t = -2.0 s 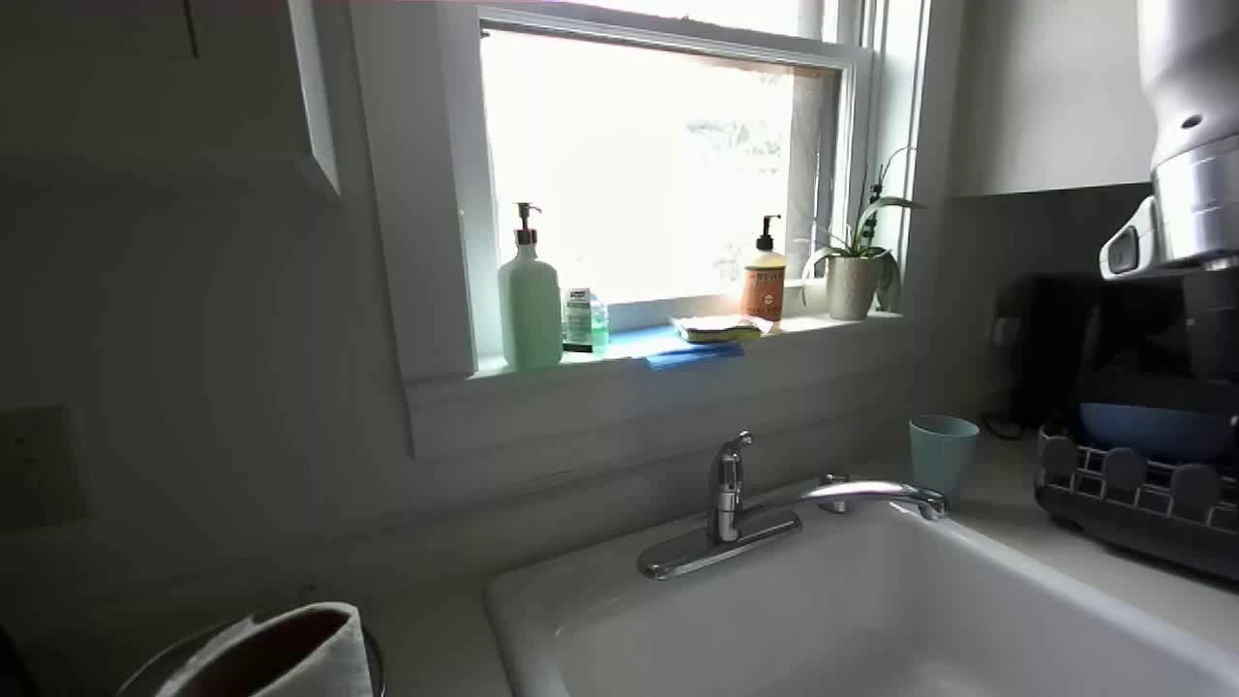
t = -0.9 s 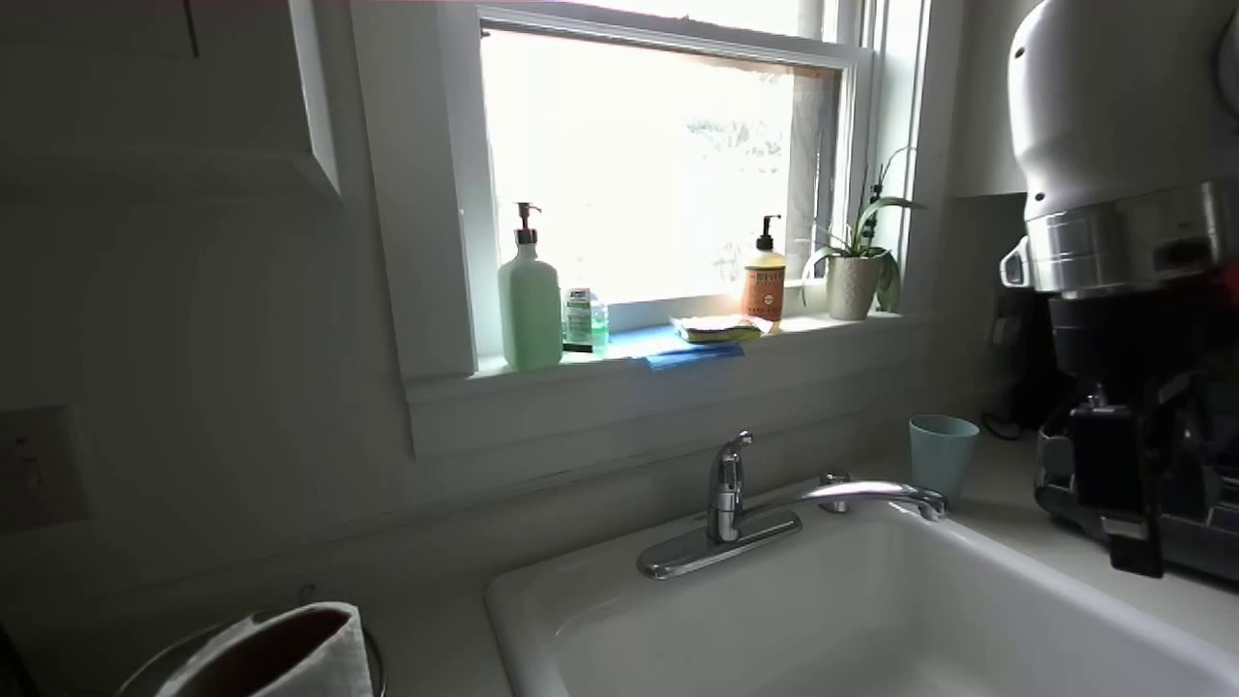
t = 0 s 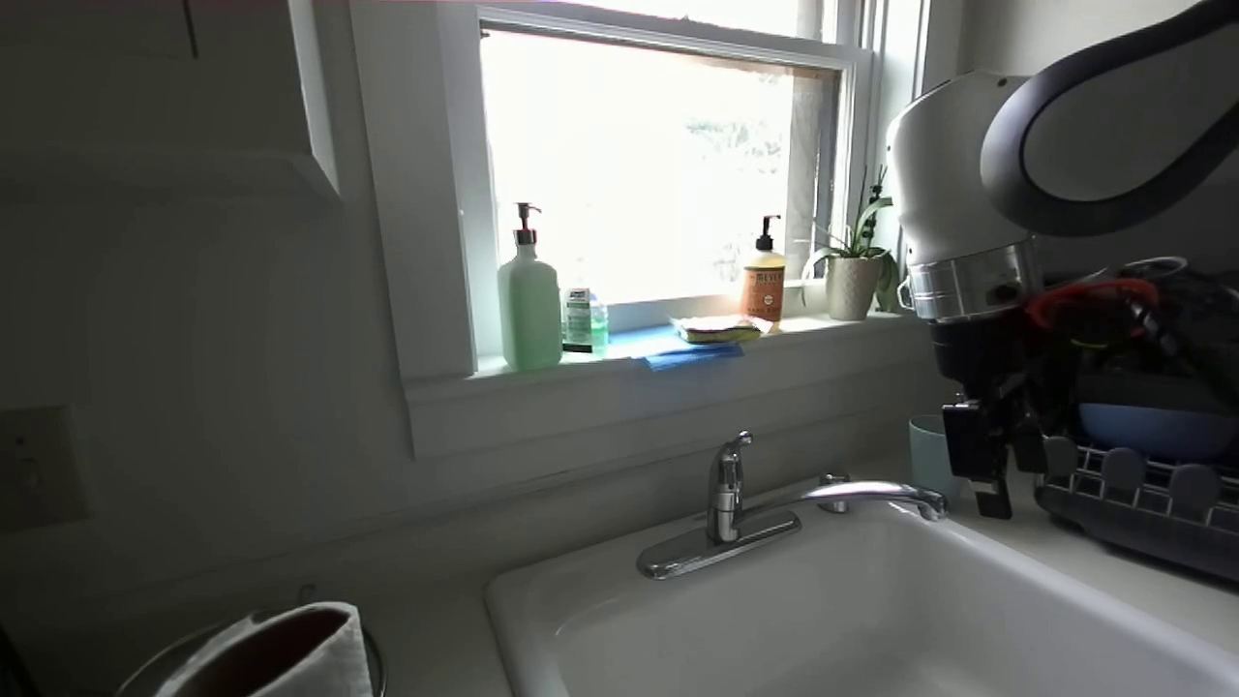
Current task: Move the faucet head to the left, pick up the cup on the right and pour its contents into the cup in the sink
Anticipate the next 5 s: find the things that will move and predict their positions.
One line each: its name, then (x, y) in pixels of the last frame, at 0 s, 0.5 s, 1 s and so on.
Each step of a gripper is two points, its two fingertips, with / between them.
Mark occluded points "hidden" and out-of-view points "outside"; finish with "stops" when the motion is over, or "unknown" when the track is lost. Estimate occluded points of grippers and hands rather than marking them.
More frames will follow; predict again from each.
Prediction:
chrome faucet spout: (856, 498) (856, 498) (856, 498) (851, 501) (847, 505) (840, 510) (810, 523) (791, 531) stops
gripper: (1032, 470)/(997, 513) (1029, 470)/(996, 513) (969, 476)/(956, 519) (932, 507)/(912, 543) (901, 518)/(868, 545) (874, 544)/(824, 567) (824, 569)/(757, 587) (788, 568)/(713, 582) (831, 543)/(762, 569) (929, 466)/(885, 504) (997, 360)/(979, 394)

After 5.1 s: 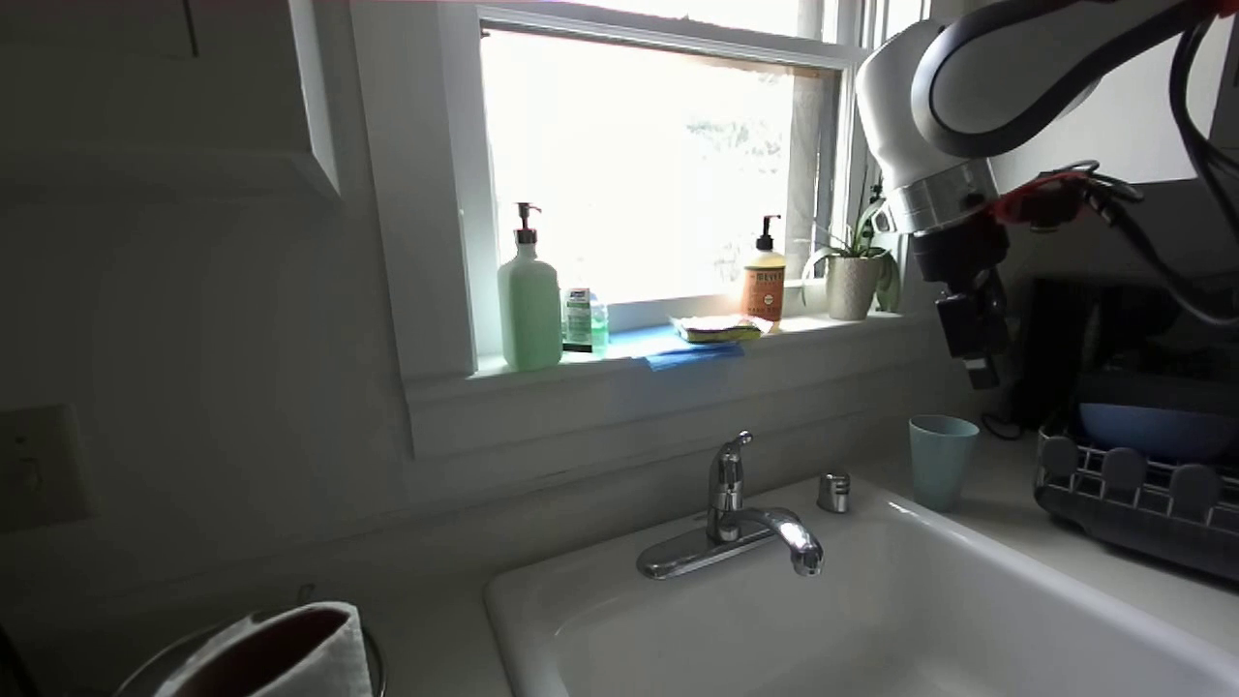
gripper: (1003, 351)/(989, 385) (1019, 334)/(1015, 369) (1004, 337)/(999, 372) (980, 346)/(975, 379) (969, 364)/(964, 393) (966, 371)/(959, 398) (961, 393)/(958, 418) (945, 407)/(945, 429) (931, 430)/(931, 442) (925, 436)/(925, 437) (919, 433)/(919, 434)

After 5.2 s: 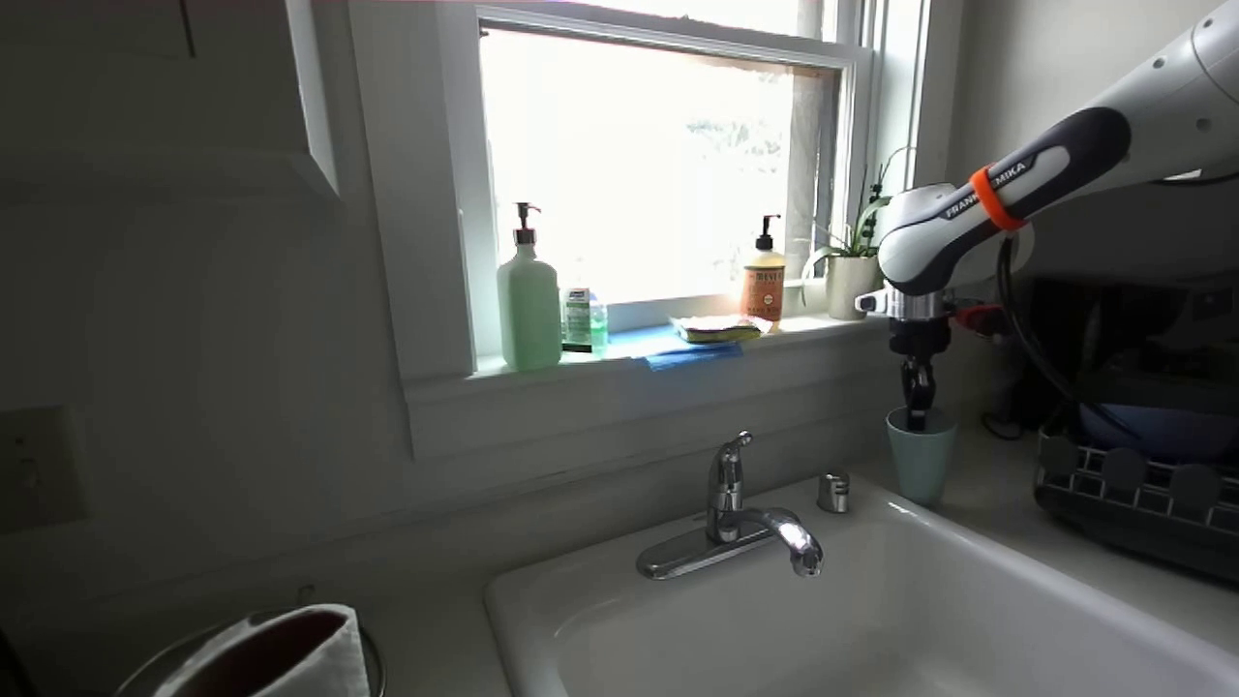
light blue plastic cup: (922, 455) (930, 467) (963, 522) (983, 556) (987, 571) (994, 632) (991, 661) (988, 666) (983, 666) (977, 665) (970, 664)
gripper: (918, 429)/(918, 430) (915, 436)/(916, 437) (944, 483)/(946, 485) (957, 524)/(959, 526) (958, 528)/(960, 530) (959, 588)/(962, 591) (947, 621)/(950, 625) (950, 618)/(953, 622) (953, 620)/(954, 625) (938, 612)/(939, 617) (939, 617)/(941, 622)

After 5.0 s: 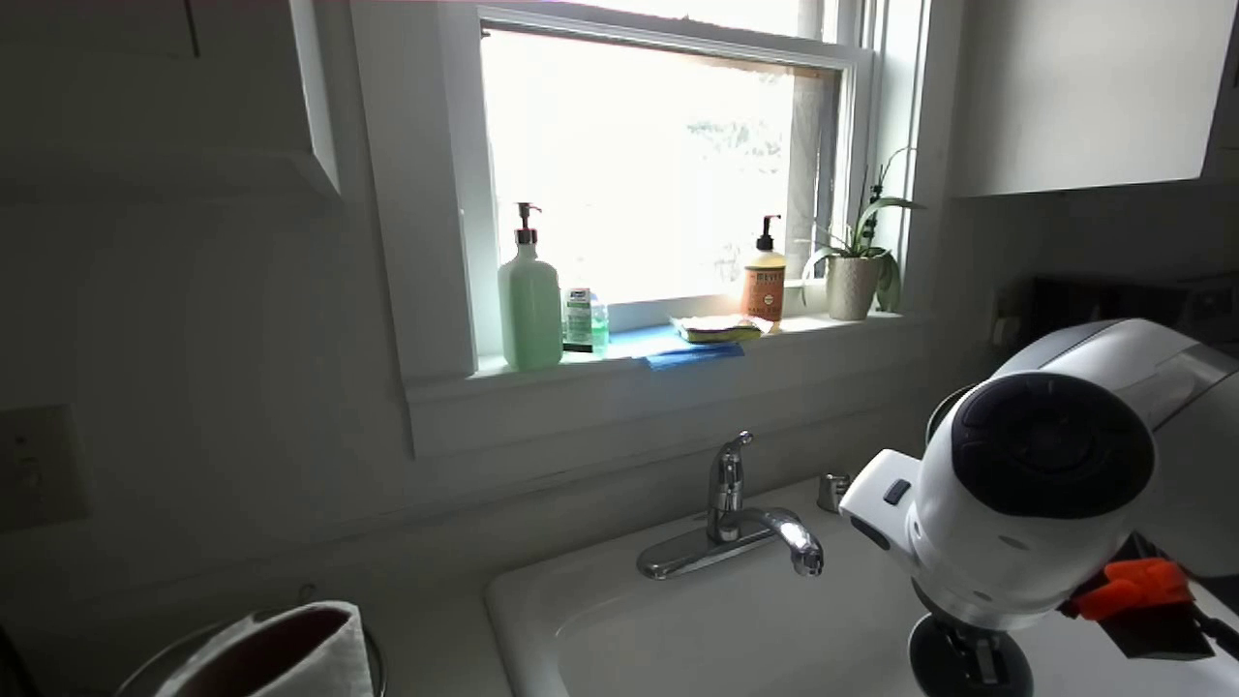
light blue plastic cup: (970, 664) (972, 671) (982, 683) hidden hidden hidden hidden hidden (963, 630) (964, 621) (966, 616)
gripper: (939, 617)/(941, 622) (943, 626)/(945, 631) (956, 641)/(958, 646) (945, 631)/(947, 637) (947, 623)/(949, 628) (946, 620)/(948, 625) (941, 613)/(943, 618) (941, 610)/(943, 615) (941, 600)/(943, 606) stops

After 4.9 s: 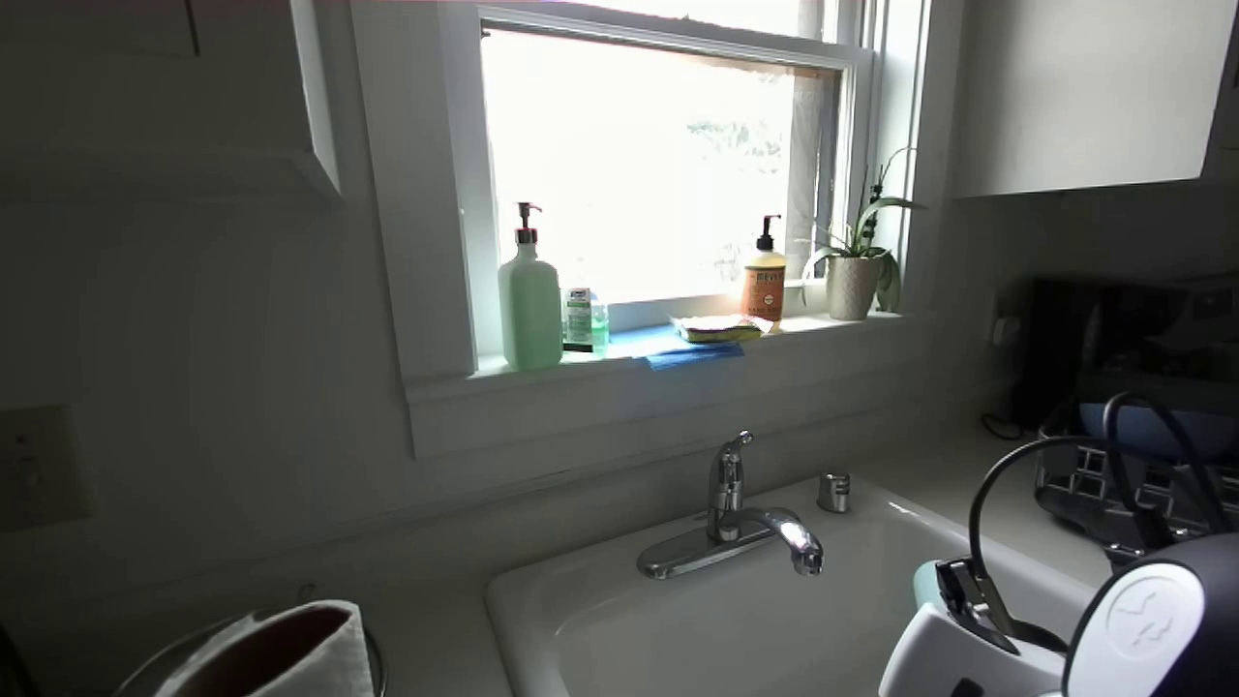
light blue plastic cup: (966, 616) (966, 619) (958, 651) hidden (962, 657) (968, 619) (978, 587) (988, 561) (991, 543) (1001, 477) (997, 454)
gripper: (947, 599)/(950, 604) (948, 602)/(950, 607) (937, 629)/(939, 634) (924, 634)/(927, 640) (928, 607)/(931, 613) (923, 579)/(926, 584) (949, 538)/(951, 542) (956, 525)/(958, 529) (963, 501)/(965, 505) (987, 441)/(988, 443) (989, 419)/(989, 420)

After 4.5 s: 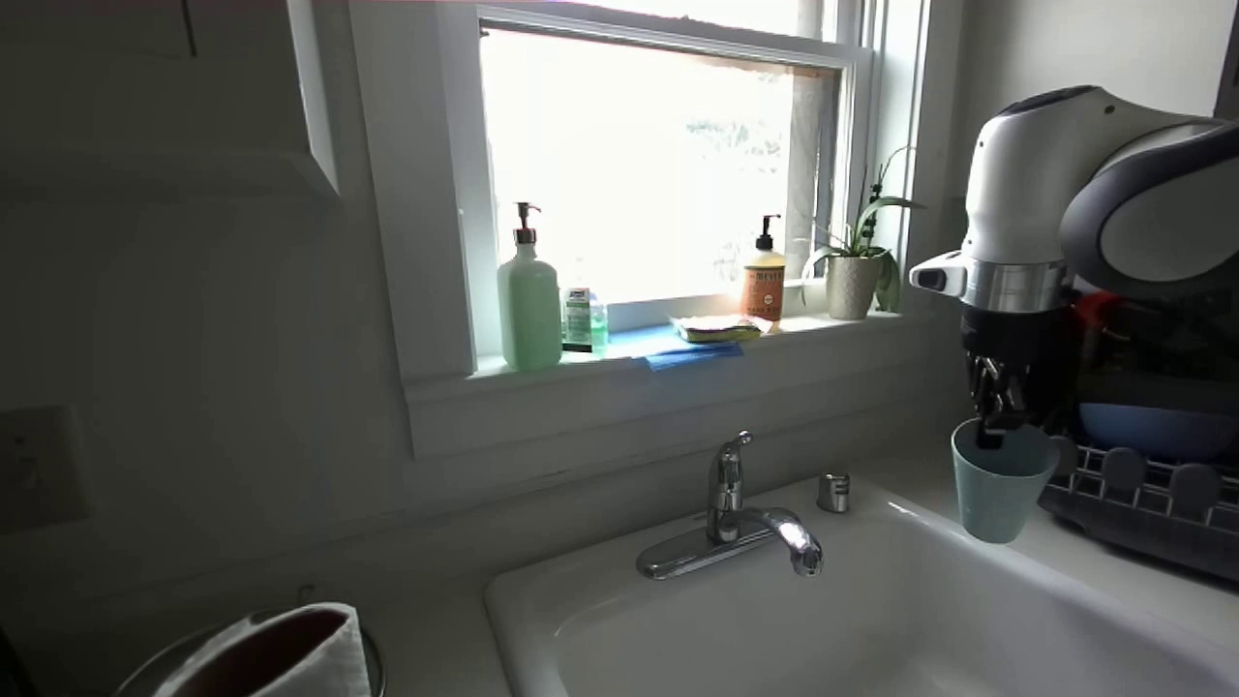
light blue plastic cup: (1001, 478) (998, 456) (994, 440) (991, 440) (985, 440) (960, 449) (936, 461) stops
gripper: (986, 443)/(987, 446) (989, 419)/(990, 421) (990, 414)/(990, 416) (990, 414)/(990, 416) (991, 415)/(991, 416) (969, 426)/(968, 427) (945, 438)/(944, 439) (943, 430)/(939, 435) (940, 394)/(931, 405) (947, 356)/(939, 367) (969, 345)/(961, 357)

